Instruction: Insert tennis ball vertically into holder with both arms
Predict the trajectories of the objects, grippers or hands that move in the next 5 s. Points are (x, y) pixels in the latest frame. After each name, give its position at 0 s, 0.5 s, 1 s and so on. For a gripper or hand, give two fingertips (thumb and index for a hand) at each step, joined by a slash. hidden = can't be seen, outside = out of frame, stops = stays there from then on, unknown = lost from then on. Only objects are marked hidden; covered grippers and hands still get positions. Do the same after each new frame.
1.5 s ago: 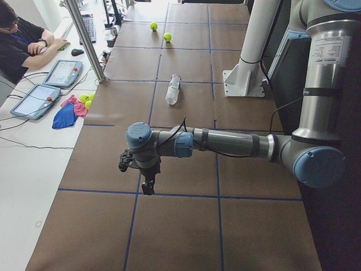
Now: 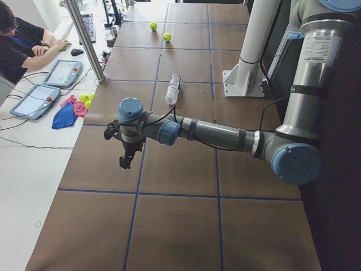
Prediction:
human hand (with wristwatch) on the left: (33, 51)/(36, 55) (34, 52)/(37, 56) (35, 52)/(37, 56) (36, 52)/(38, 56) (31, 41)/(31, 42) (25, 29)/(24, 27) (16, 15)/(14, 12) (15, 13)/(13, 10) (16, 12)/(13, 9) (16, 11)/(13, 8) (19, 9)/(18, 6)
robot's left gripper: (126, 155)/(138, 142) (131, 110)/(144, 102) (147, 81)/(160, 77) (160, 67)/(172, 67) (166, 66)/(179, 70) (171, 71)/(183, 76) (169, 74)/(182, 78) (170, 77)/(182, 80) (168, 81)/(181, 83) (168, 83)/(180, 85) (170, 84)/(180, 85)

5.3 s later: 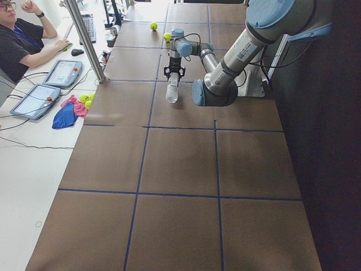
clear tennis ball can: (173, 88) (170, 73) (166, 59) (168, 61) (170, 64) (172, 67) (173, 69) stops
human hand (with wristwatch) on the left: (23, 8)/(22, 5) (18, 8)/(16, 5) (13, 9)/(11, 5) (14, 9)/(12, 5) (16, 9)/(14, 6) stops
robot's left gripper: (169, 83)/(179, 83) (164, 64)/(174, 64) (160, 47)/(171, 47) (163, 44)/(174, 42) (164, 50)/(175, 49) (167, 58)/(178, 56) (167, 63)/(178, 59) stops
robot's right gripper: (175, 5)/(172, 1) (175, 5)/(172, 1) (175, 6)/(172, 1) (175, 6)/(172, 1) (174, 5)/(172, 1) (174, 5)/(172, 1) (174, 5)/(172, 1) (172, 5)/(170, 1) (166, 16)/(164, 12) (164, 31)/(162, 26) (165, 38)/(163, 32)

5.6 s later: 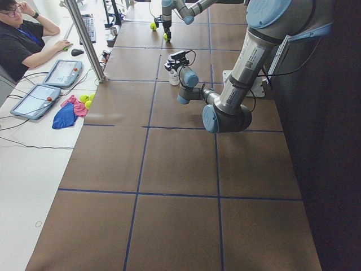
yellow tennis ball: (167, 37) (164, 36) (164, 35) (173, 37) (173, 41) (173, 46) (173, 50) (174, 69) (175, 79) stops
robot's right gripper: (168, 43)/(166, 37) (165, 42)/(163, 38) (162, 38)/(162, 33) (170, 41)/(171, 37) (175, 46)/(176, 41) (173, 52)/(174, 47) (172, 55)/(173, 50) (172, 55)/(173, 49) (172, 55)/(173, 47) (164, 44)/(164, 37) (157, 28)/(154, 21)

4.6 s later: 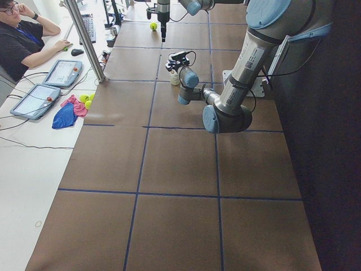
yellow tennis ball: (153, 26) (153, 26) (153, 26) (153, 26) (153, 26) (153, 26) (151, 25) (155, 26) (160, 28) (165, 29) (169, 35)
human hand (with wristwatch) on the left: (17, 10)/(14, 6) (17, 9)/(14, 6) (17, 9)/(14, 6) (17, 9)/(14, 6) (23, 5)/(21, 2) (26, 4)/(25, 1) (21, 9)/(18, 5) (20, 14)/(17, 11) (20, 19)/(17, 17) (20, 24)/(17, 23) (20, 24)/(17, 24)
robot's right gripper: (163, 41)/(162, 35) (156, 26)/(153, 19) (151, 19)/(147, 13) (151, 23)/(147, 18) (155, 28)/(150, 22) (157, 31)/(152, 25) (155, 31)/(152, 26) (150, 32)/(148, 27) (151, 32)/(150, 28) (164, 33)/(164, 29) (172, 40)/(174, 37)

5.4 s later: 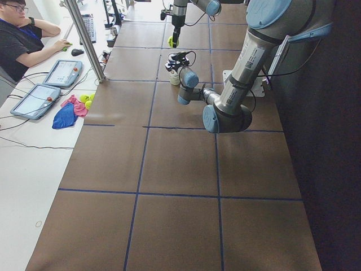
yellow tennis ball: (173, 41) (174, 51) (174, 60) (175, 68) (175, 71) stops
human hand on the right: (67, 40)/(72, 43) (67, 40)/(72, 43) (67, 40)/(72, 43) (67, 40)/(72, 43) (67, 40)/(71, 43) (64, 39)/(69, 42) (61, 37)/(66, 40) (58, 35)/(64, 38) (61, 37)/(66, 39) (63, 39)/(68, 42) (64, 40)/(69, 43)
robot's left gripper: (168, 63)/(179, 59) (168, 63)/(179, 59) (168, 63)/(179, 59) (168, 63)/(179, 59) (167, 61)/(178, 57) (165, 52)/(178, 47) (153, 54)/(165, 49) (134, 66)/(146, 60) (117, 86)/(129, 79) (108, 113)/(118, 102) (113, 147)/(122, 133)
robot's right gripper: (174, 47)/(176, 43) (175, 52)/(176, 47) (174, 54)/(176, 48) (173, 53)/(175, 46) (166, 42)/(166, 36) (160, 29)/(158, 23) (158, 18)/(155, 11) (157, 8)/(153, 3) (165, 1)/outside (172, 1)/outside (172, 2)/outside

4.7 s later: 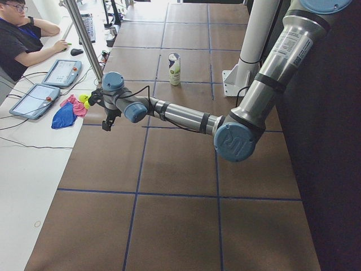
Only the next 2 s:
robot's left gripper: (110, 131)/(120, 118) (115, 161)/(124, 146) (138, 192)/(143, 173) (149, 202)/(153, 182) (150, 202)/(154, 182)
robot's right gripper: (172, 1)/outside (173, 3)/outside (174, 4)/(173, 0) (177, 5)/(175, 1) (181, 6)/(179, 2)

